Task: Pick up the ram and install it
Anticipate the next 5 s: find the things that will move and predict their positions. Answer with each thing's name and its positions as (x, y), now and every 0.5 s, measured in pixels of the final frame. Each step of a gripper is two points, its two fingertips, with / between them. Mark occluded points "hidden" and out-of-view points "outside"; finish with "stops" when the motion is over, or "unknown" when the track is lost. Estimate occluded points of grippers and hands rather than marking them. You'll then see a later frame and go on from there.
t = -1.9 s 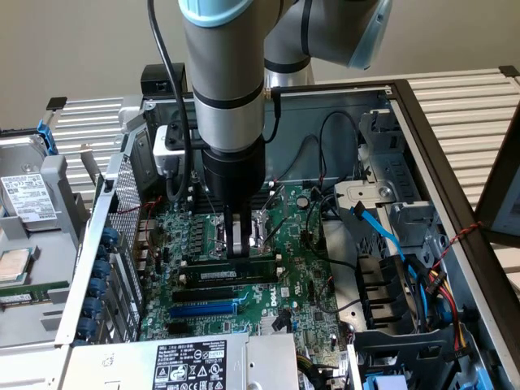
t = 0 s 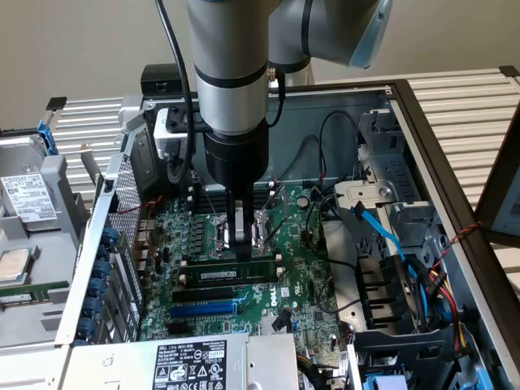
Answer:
black robot gripper: (244, 261)/(243, 256) (244, 260)/(243, 256) (244, 260)/(243, 256) (244, 260)/(243, 256) (244, 259)/(243, 256) (244, 259)/(243, 256) (244, 264)/(244, 261) (245, 267)/(244, 263) (245, 268)/(244, 265) (235, 266)/(234, 263) (228, 266)/(228, 263)

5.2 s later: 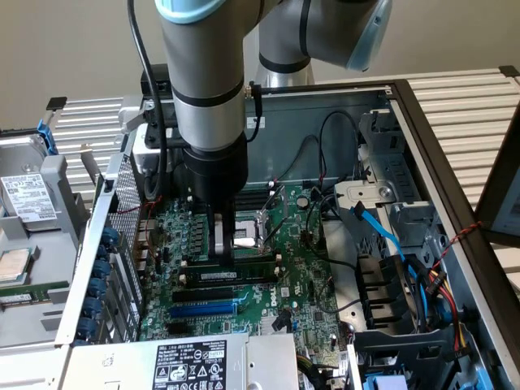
black robot gripper: (227, 266)/(226, 263) (227, 268)/(226, 265) (227, 270)/(226, 266) (226, 266)/(225, 263) (226, 262)/(225, 259) (225, 258)/(225, 255) stops

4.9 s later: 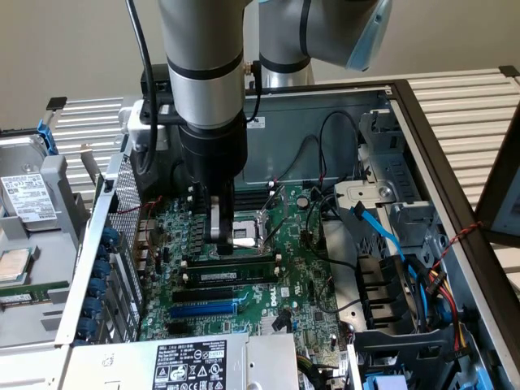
black robot gripper: (225, 254)/(225, 251) (225, 255)/(226, 252) (226, 256)/(226, 253) (226, 256)/(227, 254) (226, 257)/(228, 254) (227, 257)/(229, 255) (227, 258)/(230, 256) stops

